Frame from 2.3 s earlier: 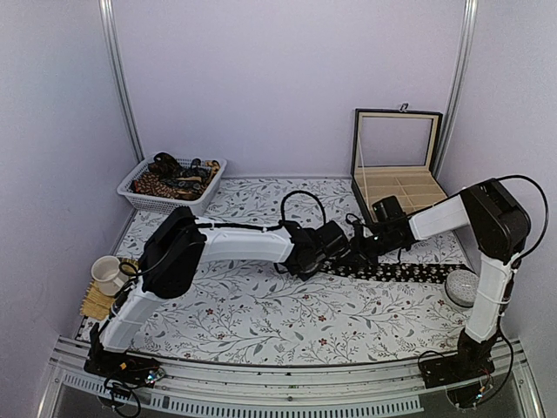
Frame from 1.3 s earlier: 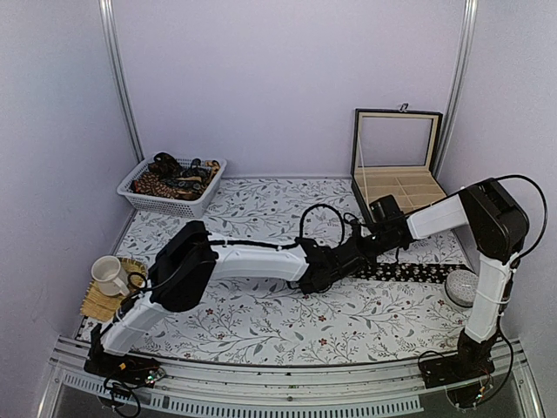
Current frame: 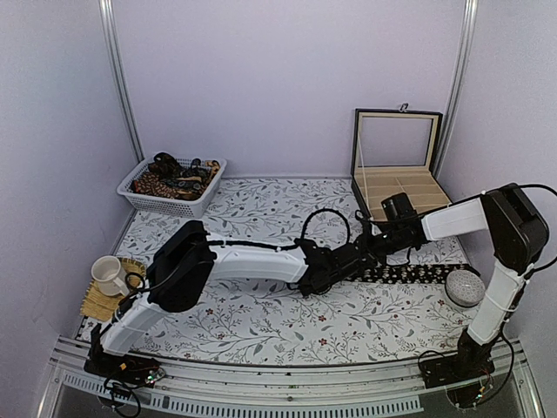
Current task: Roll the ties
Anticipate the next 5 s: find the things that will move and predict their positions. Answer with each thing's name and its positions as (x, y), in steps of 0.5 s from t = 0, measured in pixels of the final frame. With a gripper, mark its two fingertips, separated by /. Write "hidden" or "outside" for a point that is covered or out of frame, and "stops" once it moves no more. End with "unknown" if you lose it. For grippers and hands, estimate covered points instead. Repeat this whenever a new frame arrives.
robot's left gripper: (303, 258)/(308, 274) (307, 256)/(314, 278) (309, 254)/(319, 281) (304, 251)/(314, 278) (302, 247)/(314, 275) (271, 226)/(305, 241) (261, 258)/(280, 255) (269, 267)/(275, 266) (276, 277)/(279, 276) (286, 274)/(288, 272) (292, 272)/(297, 270)
robot's right gripper: (343, 256)/(348, 260) (345, 265)/(348, 267) (344, 265)/(346, 267) (344, 265)/(346, 267) (343, 264)/(346, 265) (342, 264)/(345, 265) (319, 256)/(322, 258) (302, 261)/(305, 262) (303, 274)/(305, 275) stops

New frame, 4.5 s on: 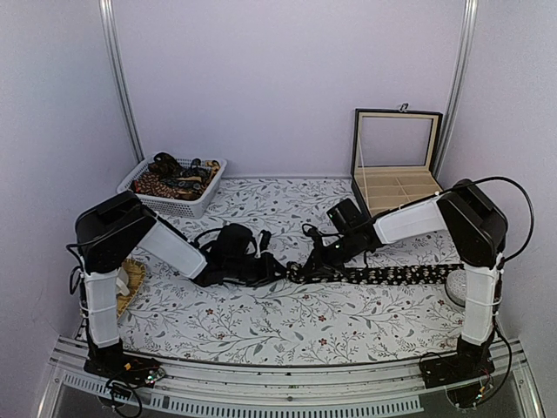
robot's right gripper: (302, 274)/(304, 274) (299, 275)/(301, 276) (293, 275)/(295, 277) (289, 274)/(291, 276) (286, 272)/(288, 274) (287, 273)/(290, 276) (290, 269)/(297, 272) (294, 270)/(299, 272) (299, 270)/(302, 270) (303, 267)/(306, 268) (297, 268)/(300, 268)

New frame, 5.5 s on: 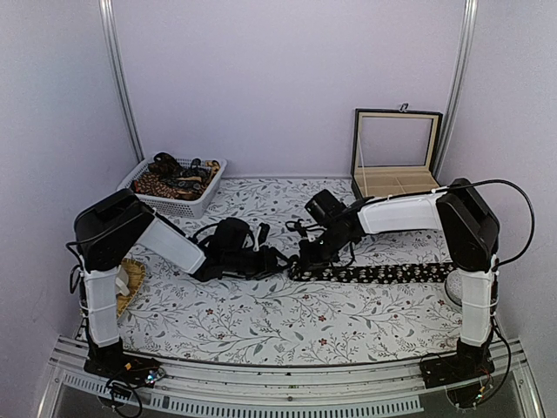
robot's left gripper: (282, 268)/(291, 264) (284, 268)/(294, 265) (288, 267)/(300, 266) (287, 267)/(299, 268) (286, 266)/(299, 267) (283, 266)/(296, 267) (283, 266)/(296, 268) (284, 265)/(297, 268) (284, 265)/(298, 267) (277, 259)/(298, 262) (273, 256)/(295, 275)
robot's right gripper: (297, 270)/(301, 270) (299, 273)/(302, 272) (303, 277)/(306, 277) (303, 279)/(310, 278) (310, 280)/(320, 280) (303, 261)/(313, 269) (300, 258)/(309, 268) (298, 262)/(307, 272) (300, 266)/(304, 271) stops

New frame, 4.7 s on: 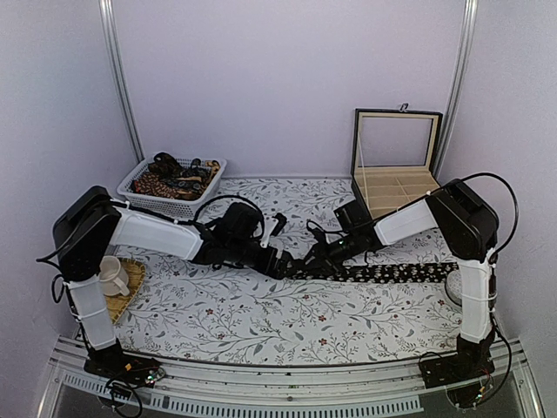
black floral tie: (384, 273) (384, 273) (384, 273) (383, 273) (383, 273) (383, 273) (383, 274) (382, 275) (380, 276) (375, 274) (366, 271)
robot's left gripper: (272, 257)/(297, 268) (278, 260)/(296, 278) (283, 264)/(294, 276) (287, 268)/(292, 274) (269, 258)/(290, 264) (280, 266)/(293, 261) (285, 273)/(294, 266) (286, 274)/(293, 267) (286, 275)/(291, 270) (285, 274)/(287, 272) (268, 263)/(270, 263)
robot's right gripper: (299, 268)/(302, 271) (300, 266)/(303, 269) (299, 263)/(304, 269) (300, 265)/(303, 268) (299, 267)/(301, 269) (298, 267)/(300, 269) (297, 268)/(299, 271) (296, 271)/(298, 274) (293, 275)/(295, 277) (288, 270)/(296, 277) (307, 268)/(322, 271)

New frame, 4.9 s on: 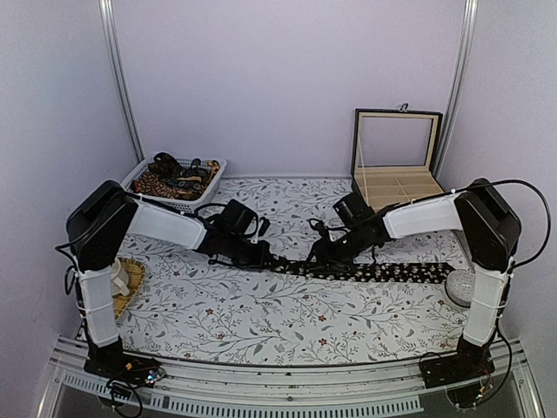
black floral tie: (367, 272) (356, 266) (351, 269) (346, 272) (343, 278) (346, 298) (348, 304) (349, 304) stops
robot's left gripper: (270, 264)/(273, 264) (253, 254)/(256, 254) (248, 252)/(251, 253) (249, 252)/(251, 253) (244, 251)/(246, 253) (249, 247)/(252, 248) (242, 252)/(244, 254) (248, 259)/(250, 261) (251, 262)/(255, 268) (257, 261)/(264, 270) (262, 259)/(272, 271)
robot's right gripper: (304, 268)/(318, 271) (319, 267)/(334, 268) (305, 242)/(320, 244) (301, 251)/(315, 253) (303, 273)/(316, 276) (306, 275)/(320, 281) (315, 269)/(328, 276) (319, 266)/(332, 274) (319, 263)/(331, 272) (318, 261)/(330, 270) (318, 258)/(329, 269)

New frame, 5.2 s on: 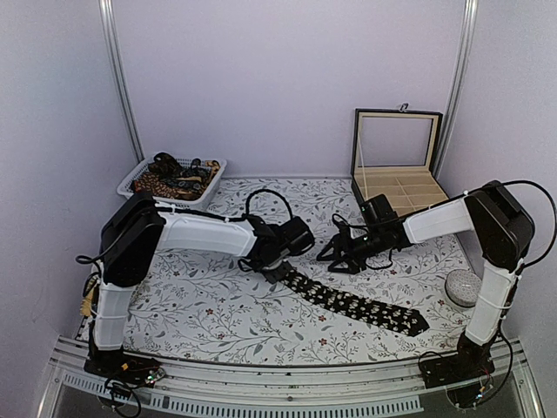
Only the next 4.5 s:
black floral tie: (352, 306) (351, 305) (346, 302) (343, 300) stops
robot's left gripper: (263, 257)/(274, 270) (263, 249)/(277, 264) (246, 213)/(277, 227) (236, 240)/(259, 240) (243, 246)/(260, 244) (249, 248)/(260, 247) stops
robot's right gripper: (318, 258)/(329, 269) (317, 258)/(329, 268) (310, 246)/(320, 256) (272, 240)/(279, 248) (265, 246)/(271, 253) (263, 251)/(269, 258) (263, 255)/(269, 262) (259, 256)/(265, 263) (257, 252)/(262, 258) (260, 259)/(264, 263)

